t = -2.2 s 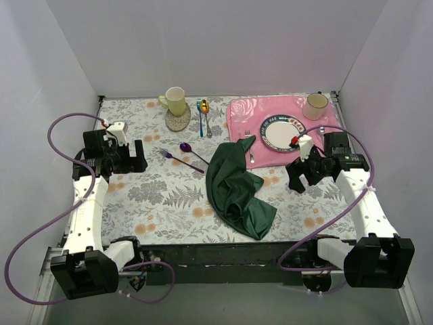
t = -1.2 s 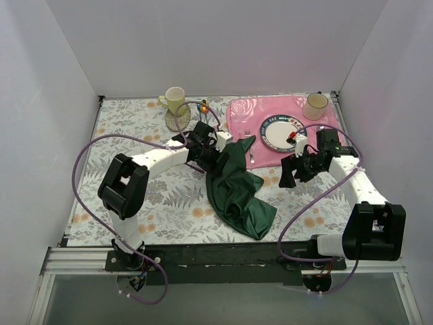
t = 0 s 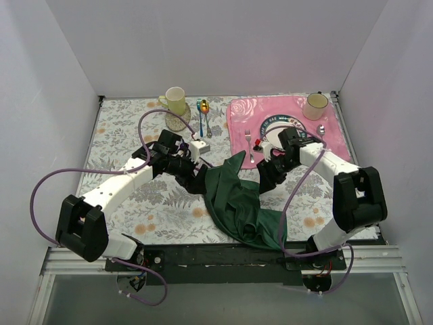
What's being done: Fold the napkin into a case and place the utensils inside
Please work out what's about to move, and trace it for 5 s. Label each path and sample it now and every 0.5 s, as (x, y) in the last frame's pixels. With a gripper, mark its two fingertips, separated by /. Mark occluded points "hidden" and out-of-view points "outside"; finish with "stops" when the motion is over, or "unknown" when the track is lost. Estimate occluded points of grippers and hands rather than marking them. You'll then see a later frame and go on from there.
dark green cloth napkin: (241, 204) (242, 204) (243, 204) (244, 203) (245, 202) (246, 202) (247, 201) (247, 201) (248, 202) (243, 207) (234, 214)
robot's left gripper: (196, 181)/(207, 192) (197, 173)/(209, 183) (213, 163)/(223, 173) (228, 158)/(230, 176) (246, 159)/(242, 180) (240, 171)/(240, 172) (223, 154)/(228, 163) (221, 157)/(226, 164) (221, 165)/(222, 167) (178, 204)/(179, 205) (155, 198)/(165, 206)
robot's right gripper: (259, 192)/(264, 188) (249, 198)/(249, 198) (262, 186)/(262, 186) (271, 193)/(271, 193) (275, 197)/(275, 197) (281, 193)/(281, 193) (286, 198)/(286, 198) (287, 197)/(287, 197) (291, 189)/(291, 189) (264, 179)/(264, 179) (267, 179)/(273, 167)

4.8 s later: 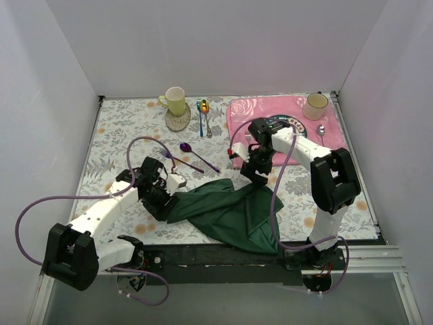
robot's left gripper: (158, 210)/(166, 219) (163, 191)/(175, 198) (164, 182)/(177, 188) (163, 176)/(177, 182) (161, 173)/(175, 181) (165, 184)/(174, 192) (169, 192)/(177, 199) (172, 191)/(179, 195) (172, 192)/(179, 197) (174, 196)/(175, 197) (168, 179)/(169, 180)
robot's right gripper: (257, 188)/(260, 174) (279, 195)/(288, 191) (280, 209)/(288, 204) (281, 207)/(287, 203) (280, 202)/(280, 202) (281, 186)/(281, 186) (281, 185)/(281, 185) (281, 184)/(281, 184) (281, 184)/(281, 184) (281, 183)/(281, 183) (280, 170)/(280, 170)

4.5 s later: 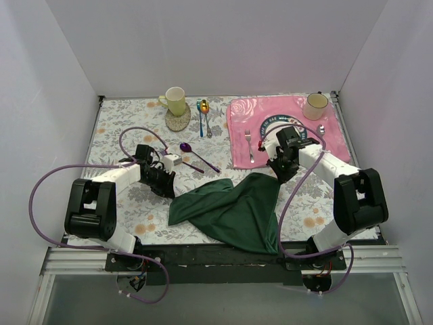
dark green cloth napkin: (235, 211) (233, 207) (231, 204) (232, 204) (233, 205) (232, 204) (231, 201) (230, 197) (226, 170) (223, 169) (220, 184)
robot's left gripper: (174, 196)/(175, 197) (167, 179)/(168, 180) (161, 178)/(165, 180) (160, 180)/(168, 183) (160, 183)/(168, 186) (162, 183)/(169, 186) (166, 187)/(168, 188) (161, 173)/(163, 173) (148, 122)/(150, 123) (155, 188)/(157, 189) (157, 198)/(164, 205)
robot's right gripper: (281, 182)/(281, 182) (280, 170)/(280, 170) (276, 171)/(276, 171) (275, 172)/(275, 172) (275, 173)/(275, 173) (275, 173)/(275, 173) (275, 173)/(275, 173) (275, 157)/(275, 157) (285, 108)/(285, 108) (282, 178)/(282, 178) (276, 182)/(276, 182)

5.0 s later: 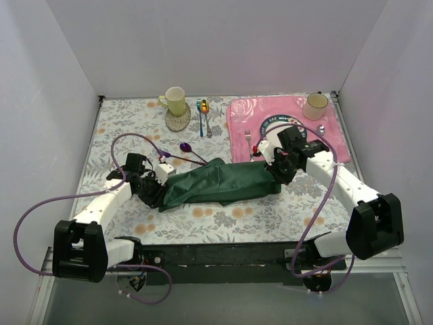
dark green cloth napkin: (220, 183) (219, 184) (218, 185) (218, 185) (220, 184) (226, 151) (226, 139) (219, 160) (214, 181) (213, 184) (213, 187)
robot's left gripper: (157, 199)/(163, 205) (159, 202)/(166, 211) (160, 206)/(162, 220) (160, 211)/(160, 221) (161, 207)/(162, 209) (143, 118)/(146, 120) (100, 117)/(104, 119) (116, 104)/(119, 106) (149, 122)/(151, 123) (155, 131)/(157, 131) (141, 138)/(143, 140)
robot's right gripper: (277, 182)/(277, 182) (275, 183)/(275, 183) (275, 182)/(275, 182) (275, 182)/(275, 182) (276, 177)/(276, 177) (296, 99)/(296, 99) (354, 84)/(354, 84) (311, 94)/(311, 94) (278, 113)/(278, 113) (270, 118)/(270, 118) (275, 129)/(275, 129)

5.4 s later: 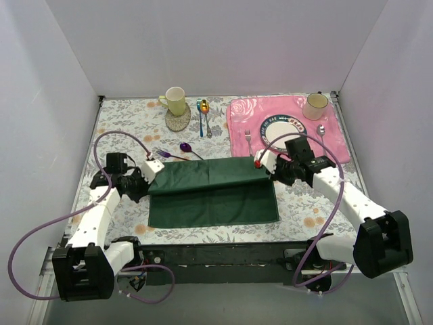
robot's left gripper: (146, 192)/(147, 194) (147, 206)/(148, 208) (145, 210)/(146, 211) (146, 214)/(146, 216) (147, 213)/(148, 214) (150, 205)/(151, 207) (148, 205)/(148, 207) (149, 216)/(149, 217) (146, 208)/(149, 217) (152, 193)/(157, 201) (154, 208)/(158, 215)
robot's right gripper: (277, 178)/(277, 178) (277, 194)/(277, 194) (277, 199)/(277, 199) (277, 205)/(277, 205) (277, 205)/(277, 205) (279, 203)/(279, 203) (281, 204)/(281, 204) (280, 211)/(280, 211) (282, 216)/(283, 205) (271, 207)/(273, 199) (270, 210)/(271, 203)

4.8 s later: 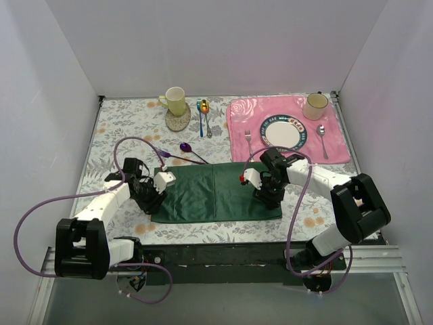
dark green cloth napkin: (216, 192) (217, 195) (218, 198) (219, 200) (220, 201) (221, 203) stops
robot's left gripper: (155, 205)/(159, 212) (151, 211)/(154, 218) (166, 188)/(170, 195) (165, 209)/(168, 215) (167, 207)/(169, 214) (171, 195)/(173, 201) (167, 213)/(168, 218) (168, 218)/(170, 224) (190, 138)/(207, 152) (212, 175)/(223, 171) (217, 177)/(227, 168)
robot's right gripper: (269, 209)/(271, 202) (272, 217)/(272, 211) (263, 204)/(264, 197) (267, 209)/(268, 203) (270, 214)/(271, 207) (271, 209)/(273, 202) (273, 208)/(274, 201) (271, 210)/(272, 202) (243, 153)/(256, 134) (228, 183)/(238, 179) (221, 179)/(230, 179)

